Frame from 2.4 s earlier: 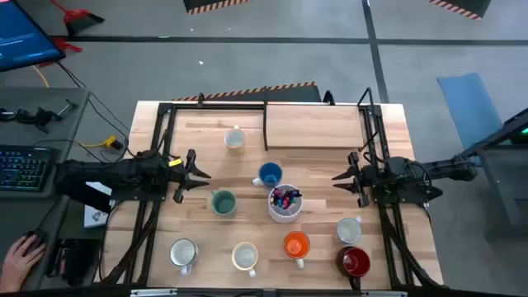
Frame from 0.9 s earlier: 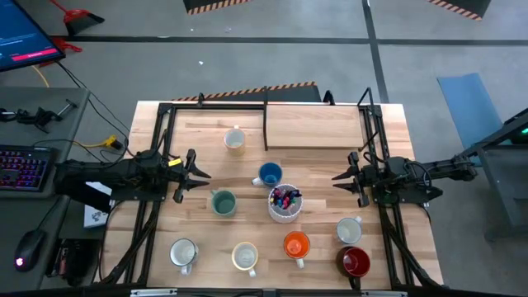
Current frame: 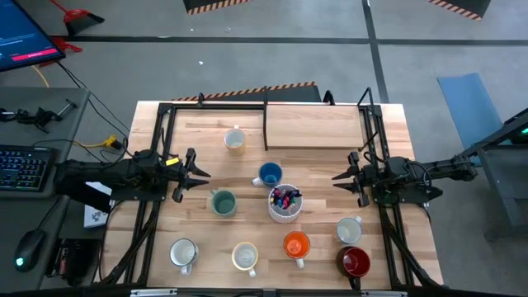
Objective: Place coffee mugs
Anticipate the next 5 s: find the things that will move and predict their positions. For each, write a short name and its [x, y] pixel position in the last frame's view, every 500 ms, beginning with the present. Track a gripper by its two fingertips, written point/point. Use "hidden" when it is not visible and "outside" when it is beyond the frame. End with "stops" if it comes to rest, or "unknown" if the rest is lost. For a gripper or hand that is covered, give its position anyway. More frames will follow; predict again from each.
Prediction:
robot's left gripper: [210, 178]/[209, 183] [211, 180]/[210, 184] [211, 179]/[209, 183] [210, 176]/[208, 181] [204, 152]/[204, 157] [205, 144]/[206, 149] [218, 146]/[218, 151] [220, 127]/[221, 131] [230, 133]/[231, 138] [240, 137]/[241, 144] [237, 142]/[238, 151]
robot's right gripper: [333, 184]/[332, 180] [332, 168]/[332, 164] [333, 161]/[334, 157] [334, 156]/[335, 153] [339, 150]/[340, 146] [343, 144]/[344, 140] [340, 146]/[342, 142] [338, 147]/[340, 144] [334, 151]/[336, 148] [332, 158]/[333, 154] [332, 158]/[333, 154]

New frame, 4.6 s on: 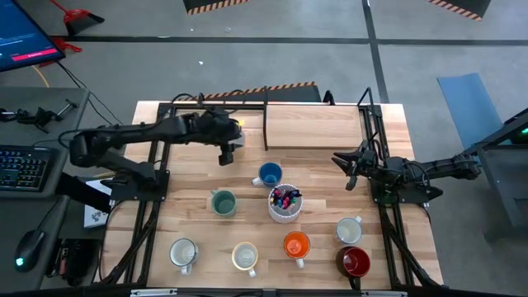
yellow patterned mug: [235, 141] [235, 141] [235, 141] [246, 114] [257, 94] [271, 104] [284, 115] [287, 122] hidden hidden hidden
robot's left gripper: [241, 138]/[242, 146] [236, 141]/[237, 150] [236, 146]/[237, 153] [237, 143]/[237, 143] [256, 92]/[256, 92] [282, 99]/[282, 99] [283, 124]/[283, 124] [283, 134]/[283, 134] [283, 137]/[283, 137] [285, 130]/[285, 134] [287, 131]/[286, 137]

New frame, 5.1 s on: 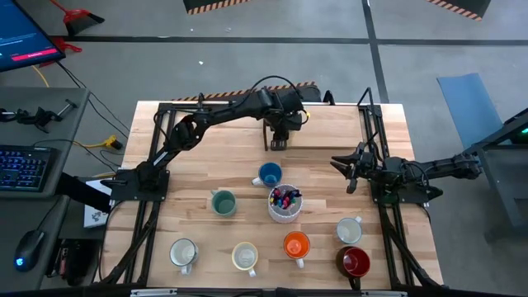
robot's left gripper: [286, 132]/[285, 138] [286, 123]/[286, 130] [257, 136]/[256, 142] [227, 153]/[227, 158] [234, 141]/[235, 147] stops
robot's right gripper: [330, 162]/[331, 158] [330, 162]/[331, 159] [326, 166]/[327, 163] [324, 160]/[326, 157] [313, 142]/[315, 139] [290, 148]/[291, 145] [288, 147]/[290, 144] [289, 142]/[290, 139] [286, 139]/[288, 136] [280, 135]/[282, 132] [281, 137]/[283, 133]

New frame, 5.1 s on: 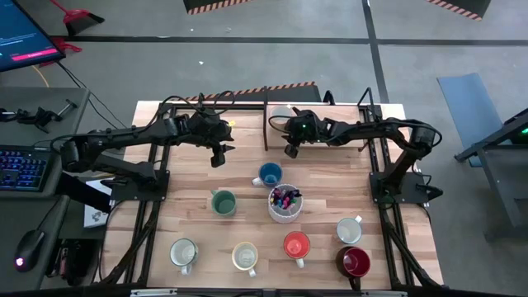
red and white patterned mug: [349, 230] [349, 230] [349, 230] [349, 230] [349, 230] [349, 230] [349, 230] [349, 230] [349, 230] [345, 225] [340, 218]
robot's left gripper: [233, 141]/[234, 147] [234, 141]/[234, 147] [234, 140]/[235, 147] [235, 142]/[236, 148] [235, 143]/[236, 149] [224, 174]/[224, 180] [223, 184]/[223, 191] [225, 180]/[226, 187] [227, 179]/[228, 186] stops
robot's right gripper: [282, 136]/[283, 133] [282, 131]/[284, 128] [283, 126]/[284, 123] [282, 126]/[284, 123] [298, 126]/[300, 123] [319, 155]/[320, 151] [332, 185]/[334, 182] [346, 214]/[348, 210] [351, 223]/[353, 220] [345, 228]/[347, 224] [337, 210]/[337, 210]

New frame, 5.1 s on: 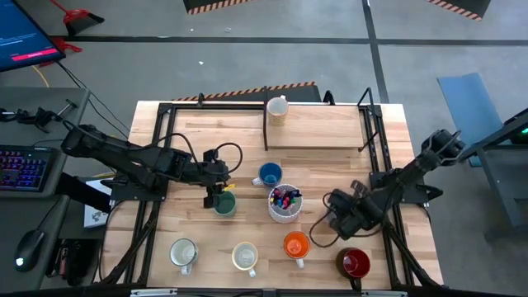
red and white patterned mug: [339, 216] [327, 163] [324, 134] [324, 114] [335, 112] [344, 110] stops
robot's right gripper: [336, 203]/[337, 202] [332, 154]/[332, 154] [321, 113]/[321, 113] [325, 105]/[325, 105] [335, 105]/[335, 105] [349, 106]/[349, 106] [351, 104]/[351, 103] [350, 103]/[353, 101] [352, 101]/[356, 98] [346, 109]/[349, 107] [350, 145]/[351, 141]

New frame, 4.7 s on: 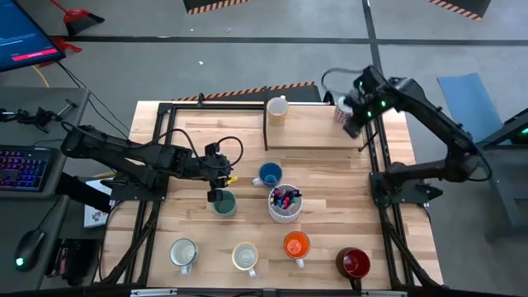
green mug: [224, 203] [224, 203] [224, 203] [224, 203] [224, 203] [240, 178] [260, 146] [282, 130] [286, 129] [285, 131] [282, 132]
robot's left gripper: [233, 170]/[234, 178] [224, 183]/[224, 190] [223, 187]/[224, 193] [224, 189]/[224, 195] [224, 191]/[224, 192] [236, 172]/[236, 172] [251, 131]/[251, 131] [282, 115]/[282, 115] [285, 115]/[285, 115] [285, 122]/[285, 122] [281, 120]/[281, 120]
robot's right gripper: [343, 129]/[345, 126] [356, 146]/[359, 142] [347, 158]/[348, 153] [335, 177]/[336, 171] [333, 187]/[334, 182] [337, 188]/[339, 183] [333, 192]/[335, 187] [331, 193]/[333, 189] stops

